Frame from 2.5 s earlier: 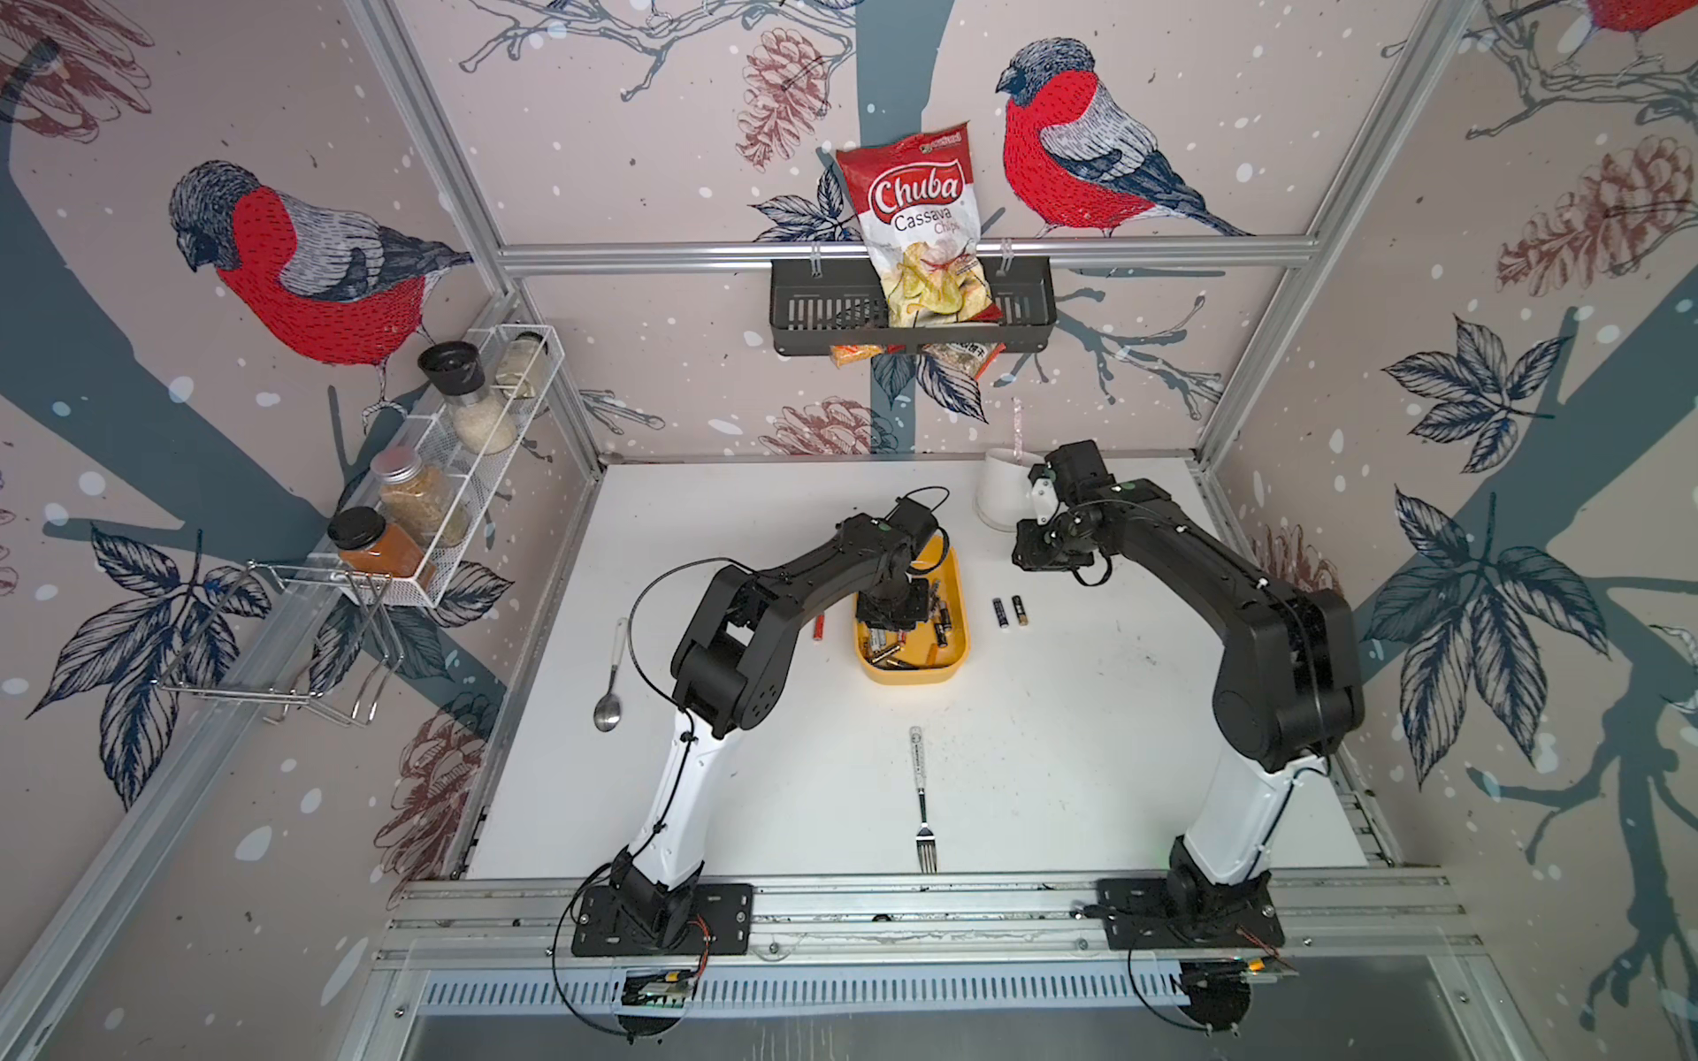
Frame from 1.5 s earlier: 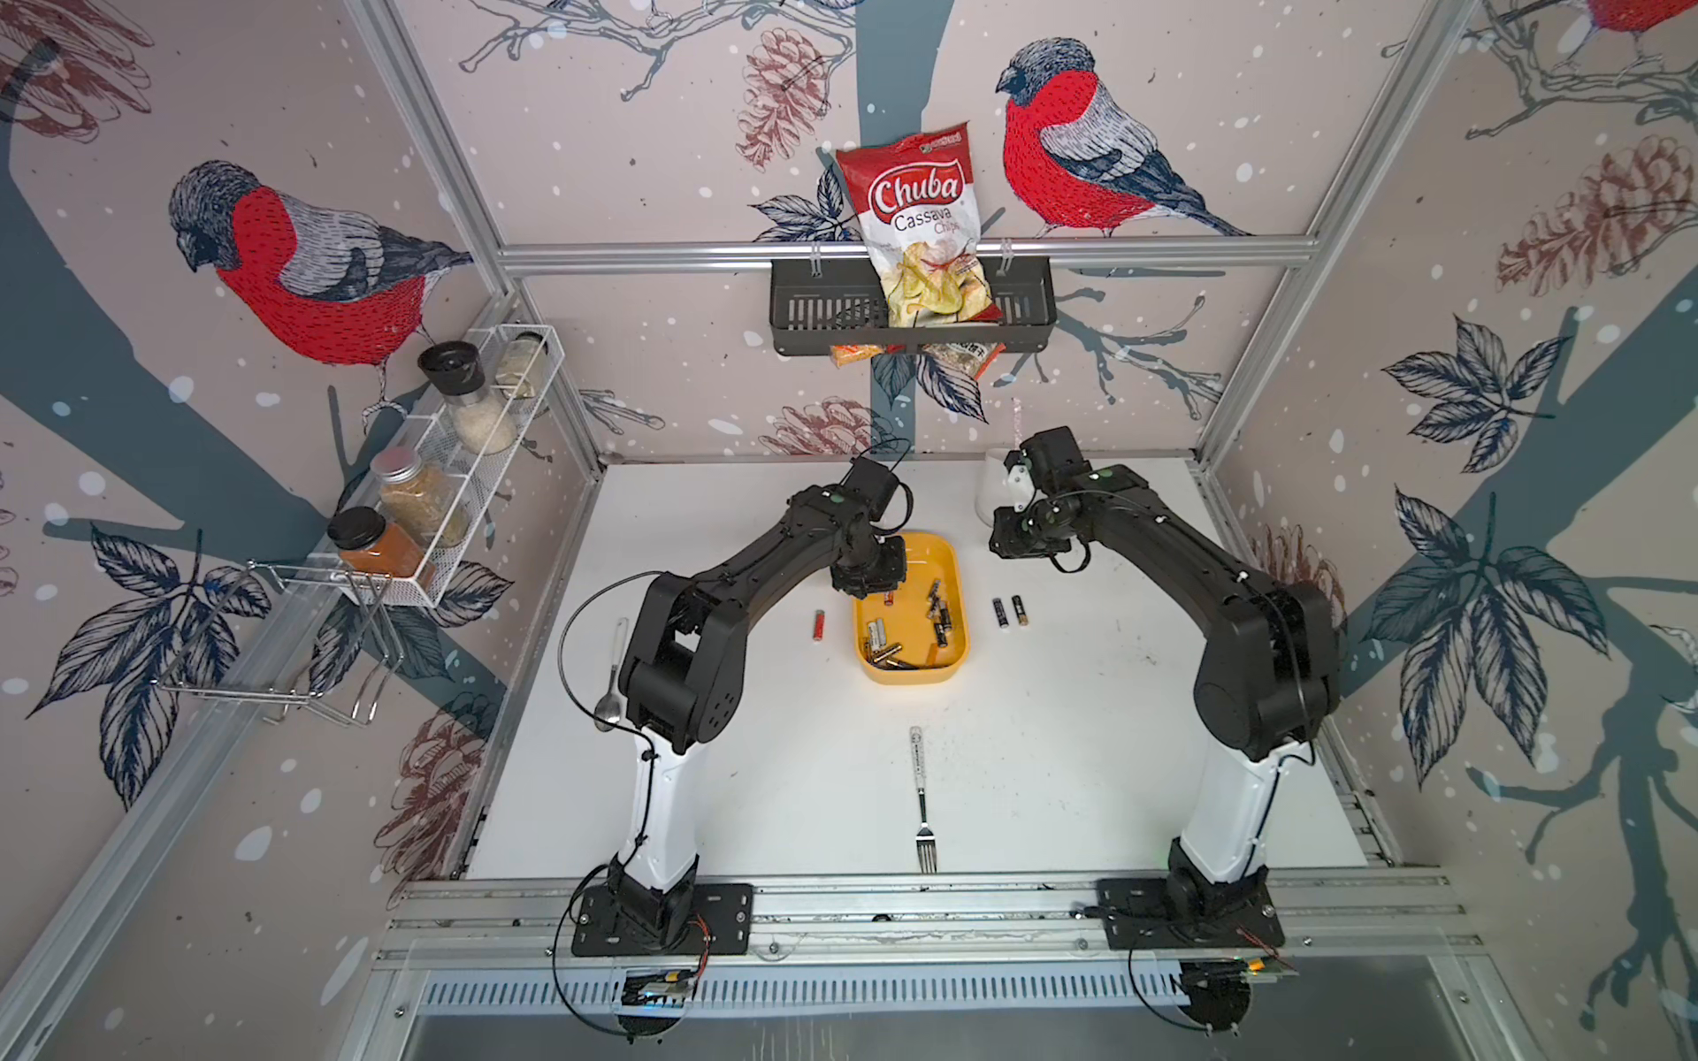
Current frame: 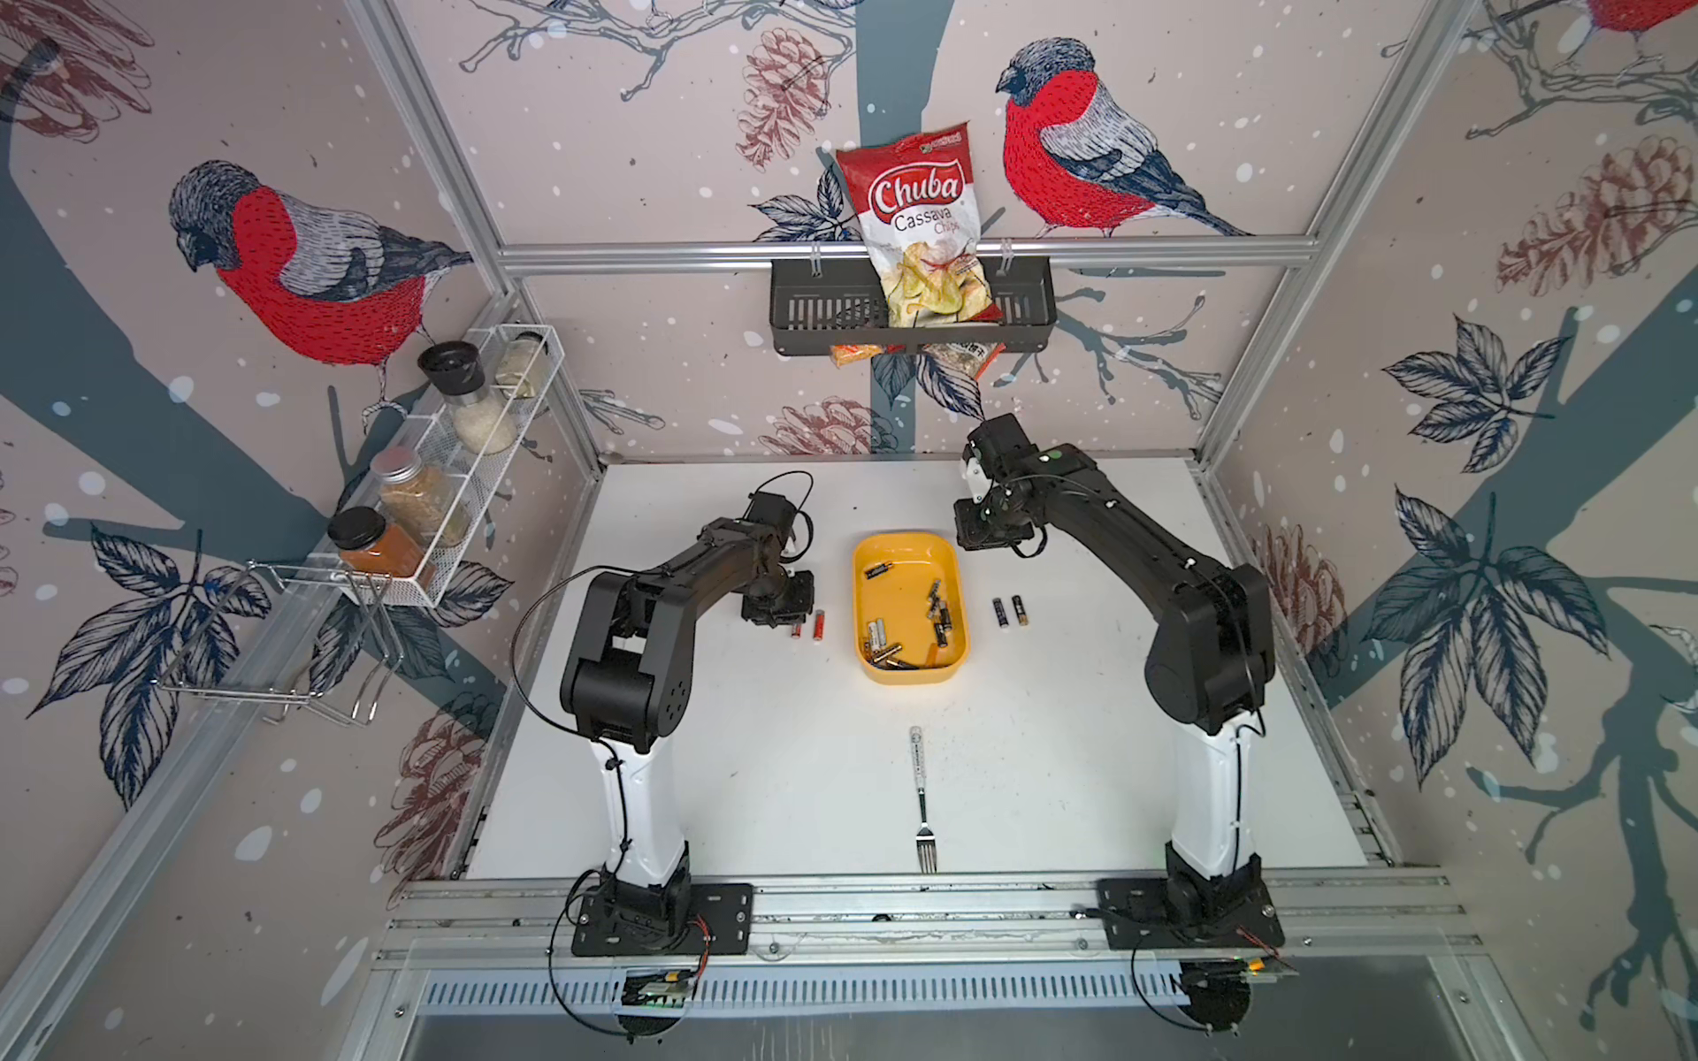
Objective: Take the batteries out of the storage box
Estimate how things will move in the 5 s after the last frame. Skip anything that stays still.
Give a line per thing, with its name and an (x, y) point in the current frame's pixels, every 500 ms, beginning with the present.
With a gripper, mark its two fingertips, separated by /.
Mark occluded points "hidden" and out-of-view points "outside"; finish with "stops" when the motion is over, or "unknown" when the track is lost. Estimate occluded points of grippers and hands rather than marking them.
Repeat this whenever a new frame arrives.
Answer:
robot's right gripper: (958, 541)/(978, 539) (959, 542)/(979, 540) (958, 544)/(979, 542) (956, 546)/(977, 544) (921, 568)/(942, 564) (874, 618)/(895, 612) (874, 629)/(894, 622) (878, 635)/(896, 629) (884, 634)/(895, 630) (888, 629)/(896, 626) (900, 595)/(909, 593)

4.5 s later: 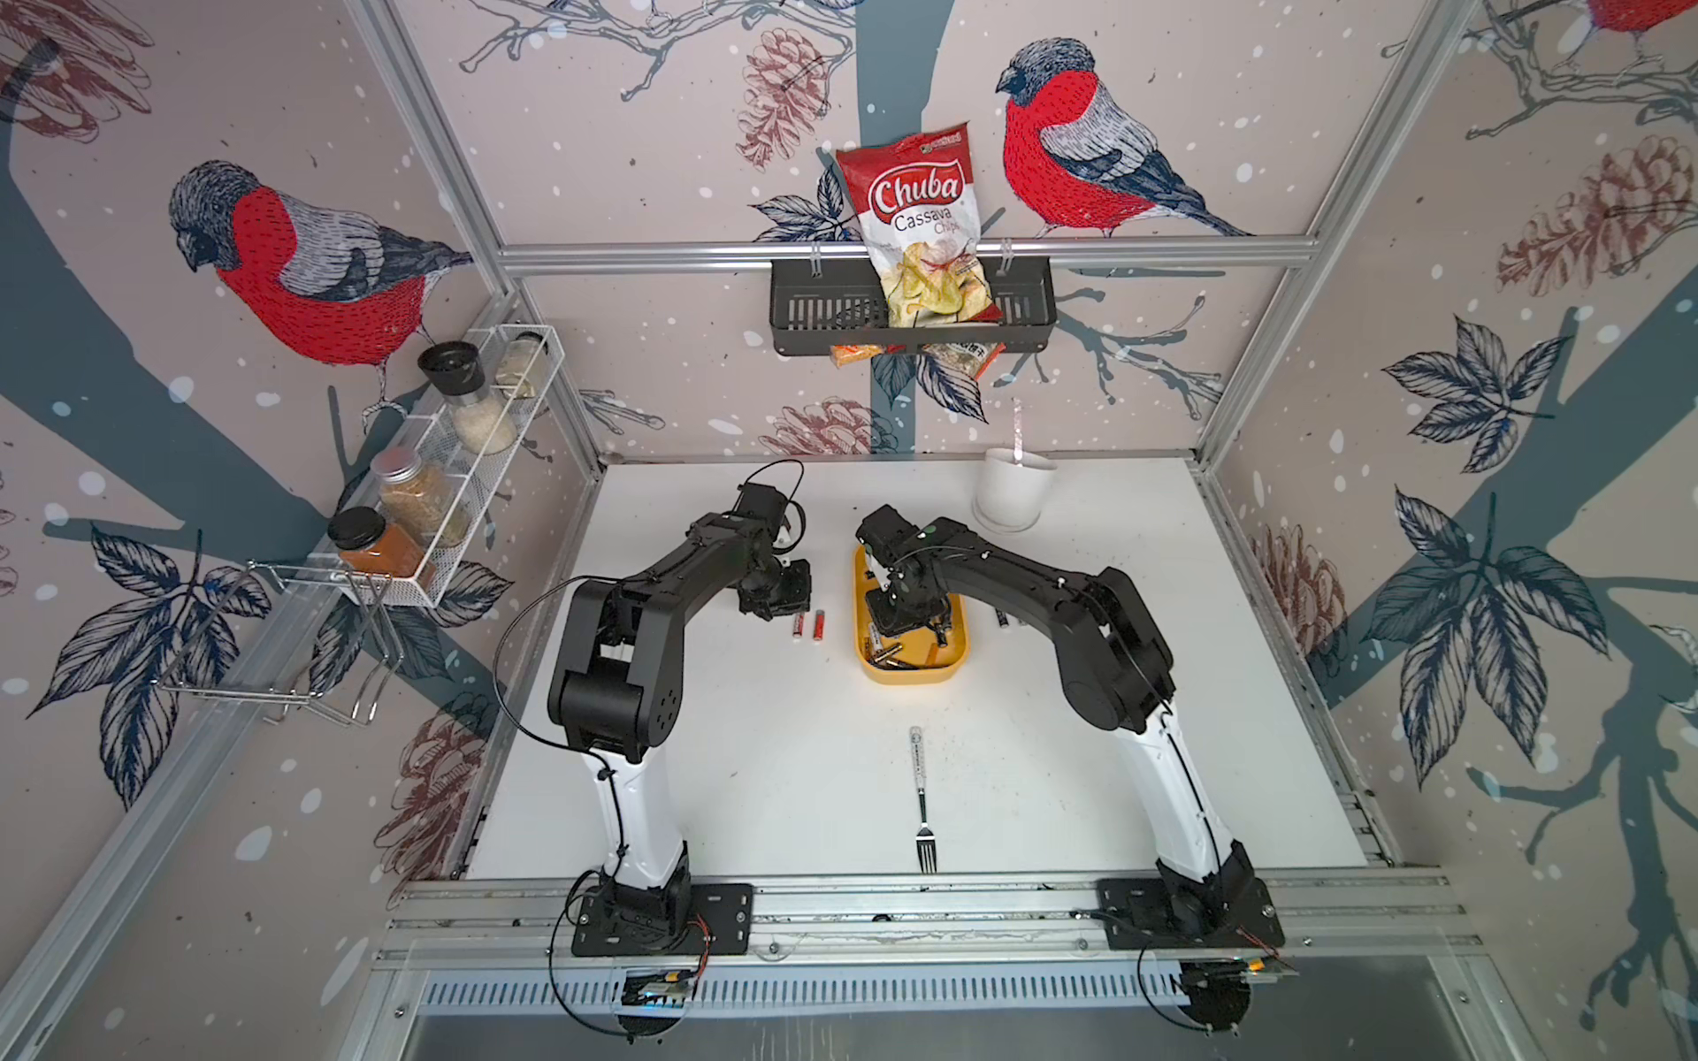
robot's left gripper: (793, 610)/(807, 607) (793, 611)/(808, 608) (793, 612)/(809, 609) (796, 609)/(811, 606) (796, 608)/(811, 605) (796, 608)/(811, 605) (796, 608)/(811, 606) (796, 610)/(810, 608) (796, 608)/(810, 605) (794, 596)/(809, 593) (804, 576)/(819, 574)
robot's right gripper: (888, 629)/(896, 626) (900, 595)/(909, 593) (933, 566)/(942, 564) (982, 572)/(991, 571) (1030, 597)/(1040, 597) (1039, 612)/(1048, 611) stops

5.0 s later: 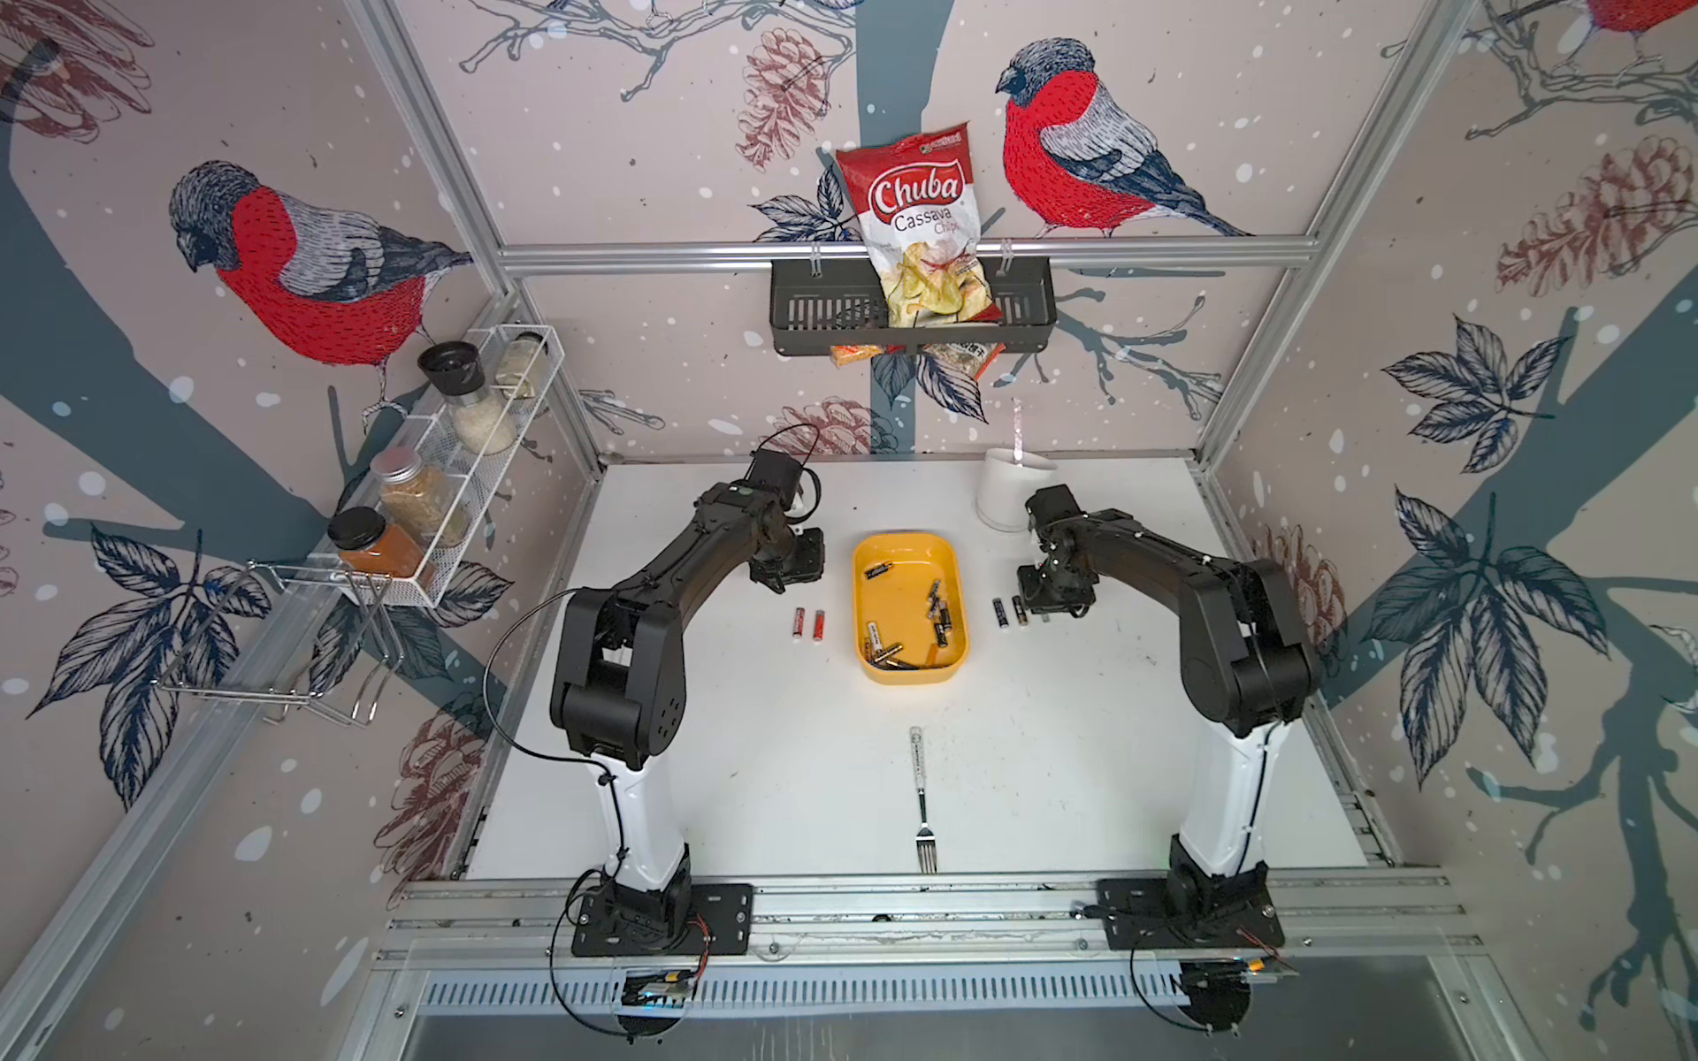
robot's left gripper: (804, 576)/(819, 574) (842, 562)/(858, 562) (882, 584)/(899, 587) (878, 616)/(894, 619) (872, 626)/(889, 629) (868, 638)/(885, 642) (879, 640)/(890, 642) (883, 626)/(893, 627) (869, 594)/(879, 594) (791, 584)/(802, 583) (765, 615)/(775, 614)
robot's right gripper: (1032, 609)/(1049, 607) (1028, 589)/(1046, 588) (1017, 580)/(1035, 579) (1020, 577)/(1038, 576) (1021, 575)/(1039, 574) (1020, 573)/(1038, 573) (1020, 571)/(1038, 571) (1016, 568)/(1034, 567) (1005, 559)/(1023, 558) stops

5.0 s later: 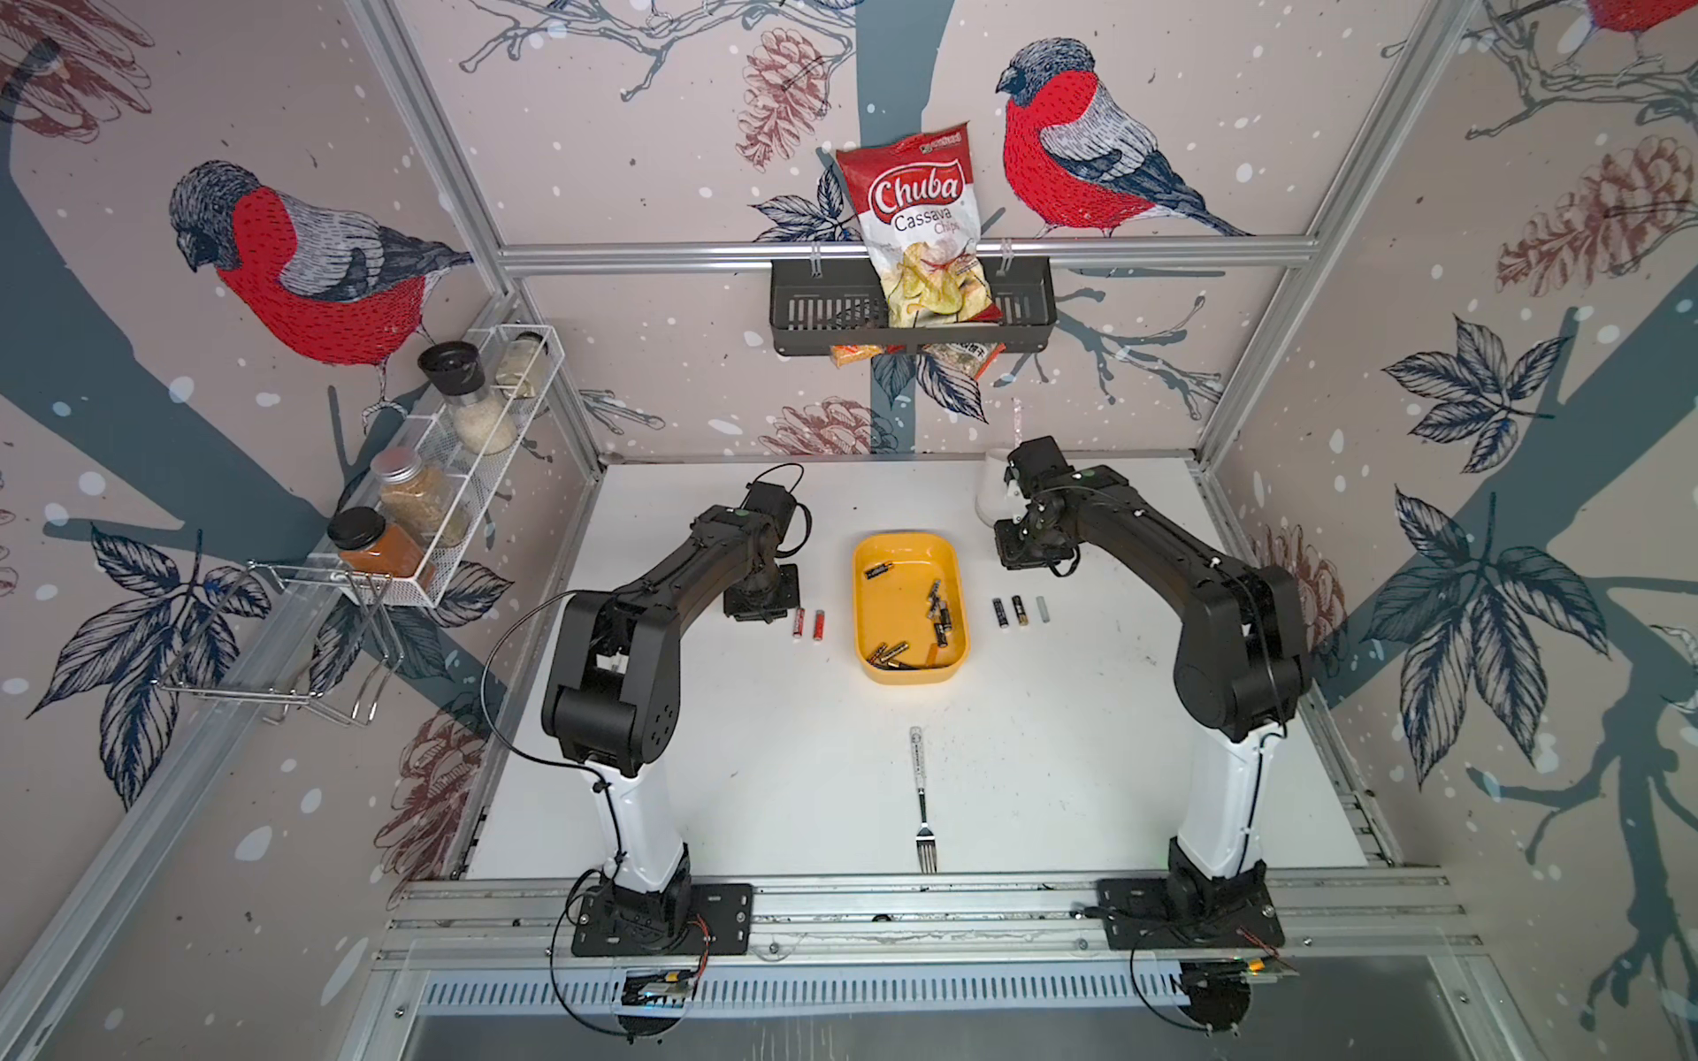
robot's left gripper: (765, 615)/(775, 614) (770, 628)/(780, 626) (771, 632)/(781, 631) (770, 632)/(783, 631) (771, 632)/(784, 631) (771, 632)/(782, 630) (772, 628)/(783, 627) (770, 629)/(786, 628) (767, 619)/(785, 617) (768, 619)/(787, 616) (794, 582)/(819, 578)
robot's right gripper: (1003, 561)/(1021, 560) (1001, 559)/(1019, 557) (1001, 561)/(1019, 559) (1001, 560)/(1019, 558) (1001, 560)/(1019, 558) (1001, 559)/(1019, 558) (1001, 559)/(1019, 557) (998, 555)/(1017, 553) (973, 559)/(992, 555) stops

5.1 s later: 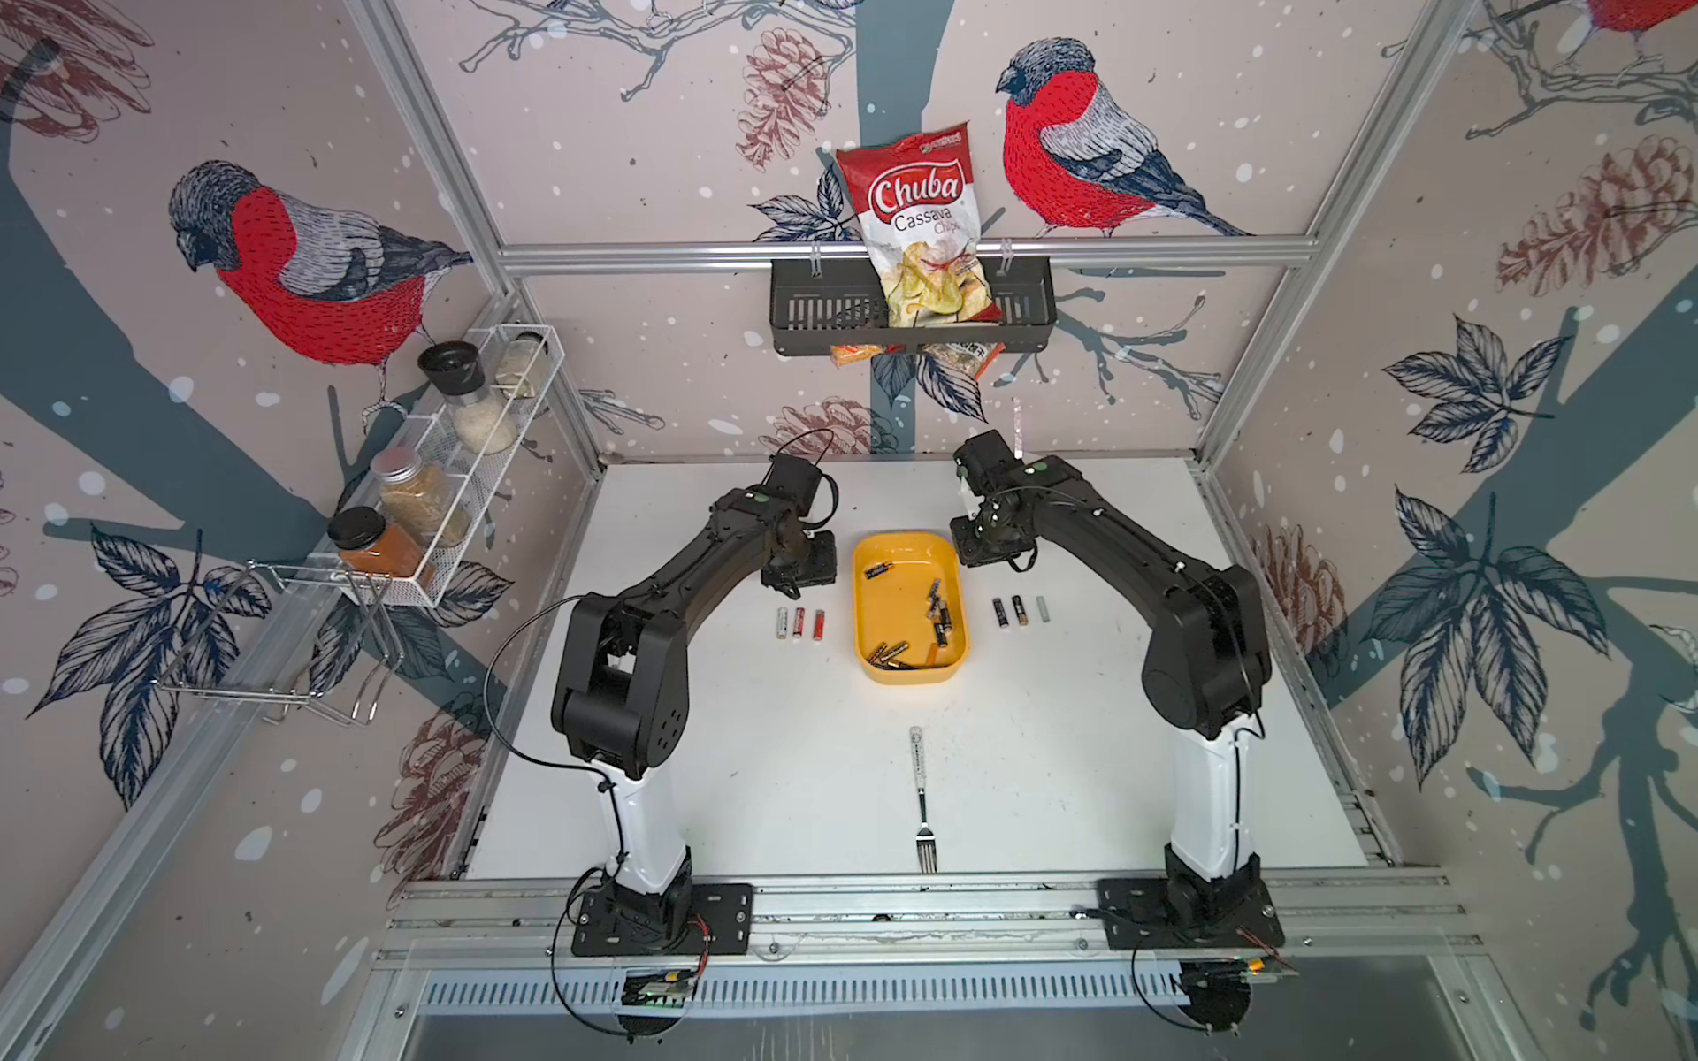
bright blue battery: (905, 663) (905, 663) (905, 663) (901, 653) (897, 627) (882, 619) (860, 620) (875, 615) (875, 605) (875, 594) (875, 584)
robot's left gripper: (806, 579)/(832, 576) (846, 591)/(868, 589) (859, 601)/(866, 601) (869, 600)/(872, 600) (877, 580)/(880, 578) (858, 575)/(862, 574) (839, 579)/(843, 579) (833, 593)/(837, 593) (888, 583)/(892, 581) (881, 572)/(884, 570) (868, 575)/(872, 574)
robot's right gripper: (965, 556)/(984, 553) (981, 558)/(1000, 555) (1010, 565)/(1029, 564) (1020, 563)/(1039, 562) (1034, 541)/(1054, 541) stops

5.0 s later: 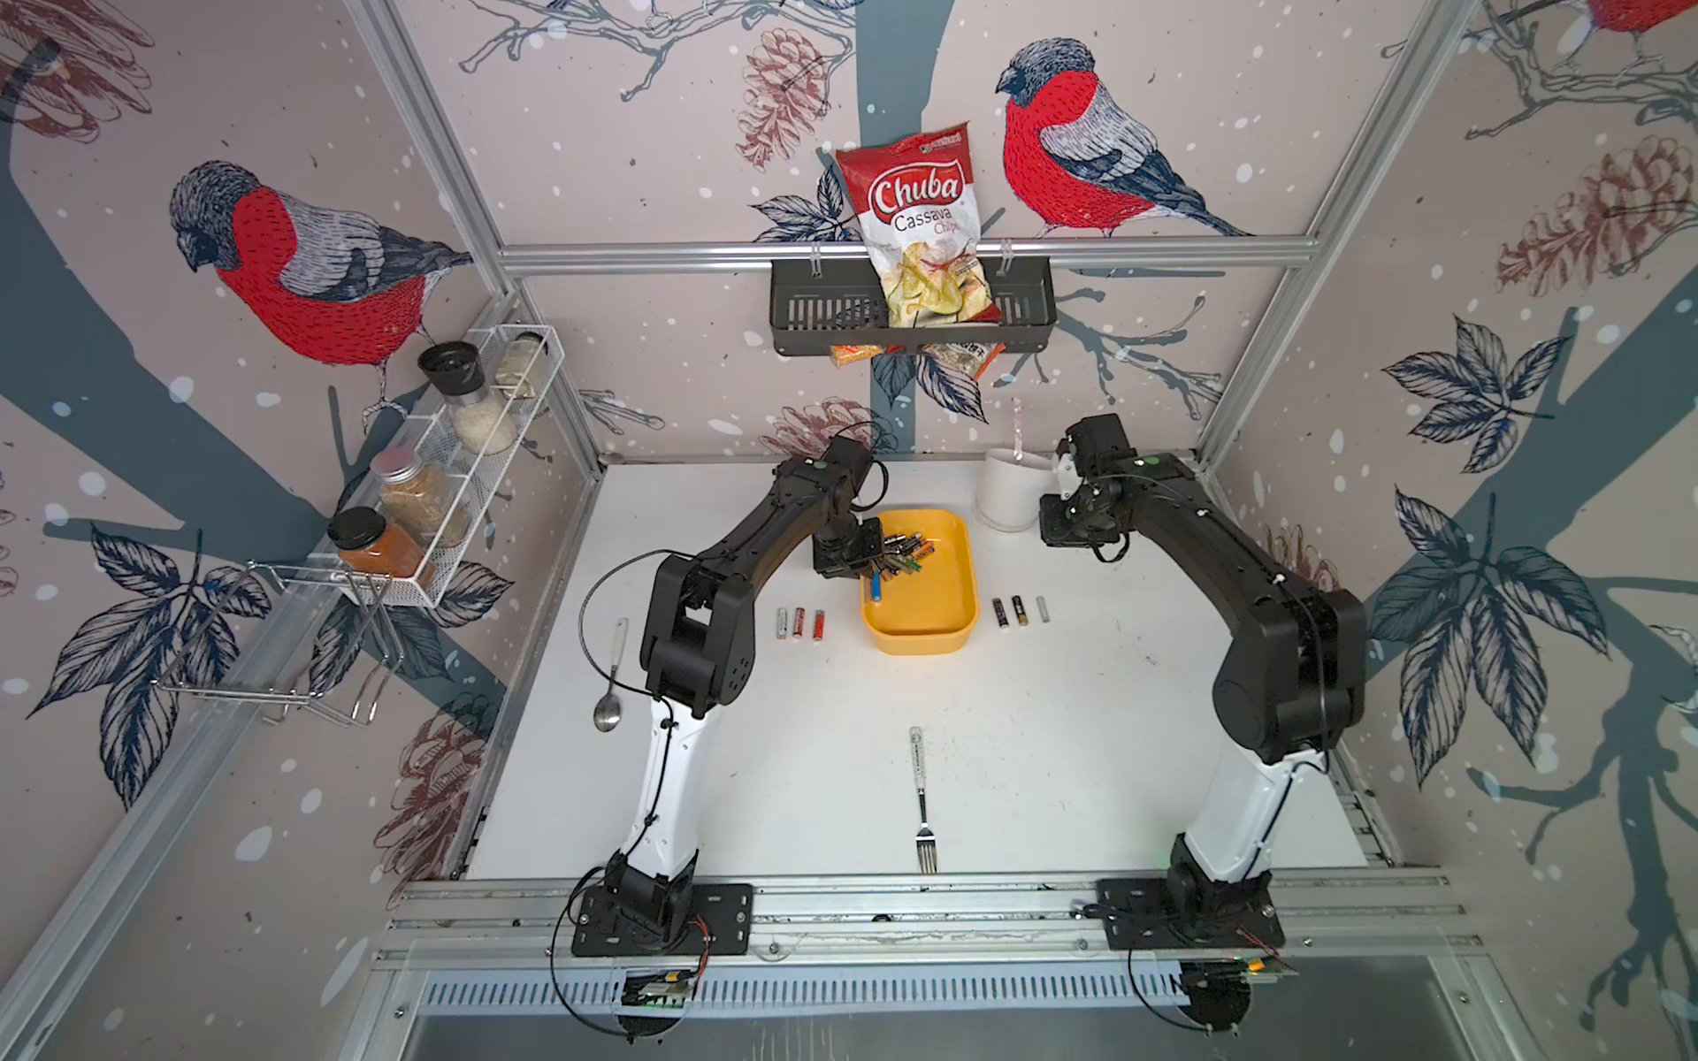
robot's left gripper: (868, 575)/(872, 574) (861, 593)/(865, 593) (860, 593)/(874, 590) (830, 575)/(854, 568) (790, 568)/(814, 558) (781, 579)/(804, 569) stops
robot's right gripper: (1043, 535)/(1062, 535) (1039, 541)/(1059, 541) (1035, 544)/(1054, 544) (977, 548)/(996, 546) (891, 589)/(909, 587) (871, 605)/(888, 603) (866, 613)/(883, 611) (874, 613)/(888, 610) (879, 609)/(890, 606) (892, 580)/(903, 578) (950, 554)/(961, 553)

